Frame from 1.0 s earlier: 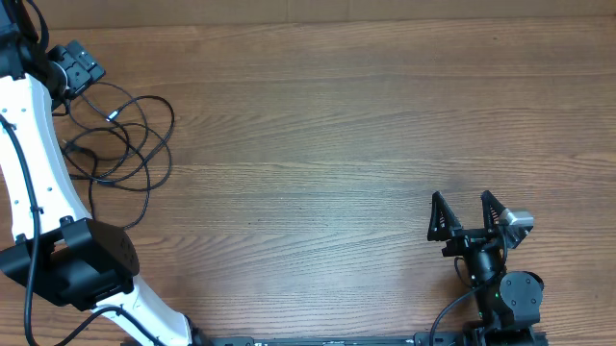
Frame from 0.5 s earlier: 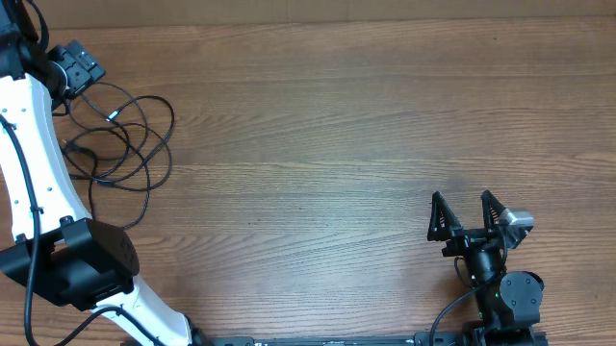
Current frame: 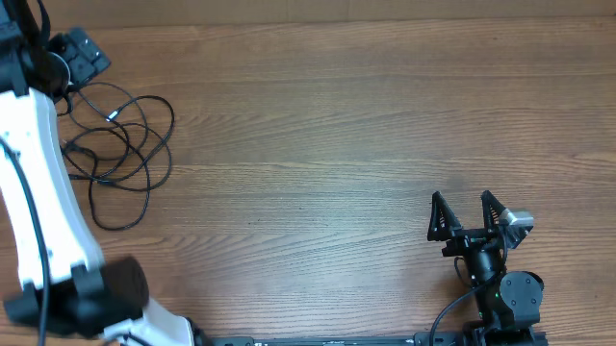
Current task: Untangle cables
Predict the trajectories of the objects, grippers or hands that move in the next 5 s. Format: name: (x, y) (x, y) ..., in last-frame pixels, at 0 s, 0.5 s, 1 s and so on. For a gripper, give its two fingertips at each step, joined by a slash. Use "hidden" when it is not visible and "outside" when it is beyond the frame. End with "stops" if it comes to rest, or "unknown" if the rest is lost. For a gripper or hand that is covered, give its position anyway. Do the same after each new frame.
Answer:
robot's left gripper: (44, 93)/(91, 54) (56, 77)/(113, 40) (120, 141)/(166, 114) (146, 141)/(187, 121) (161, 186)/(201, 172) (169, 221)/(207, 204) (153, 209)/(200, 199) (157, 206)/(208, 201) stops

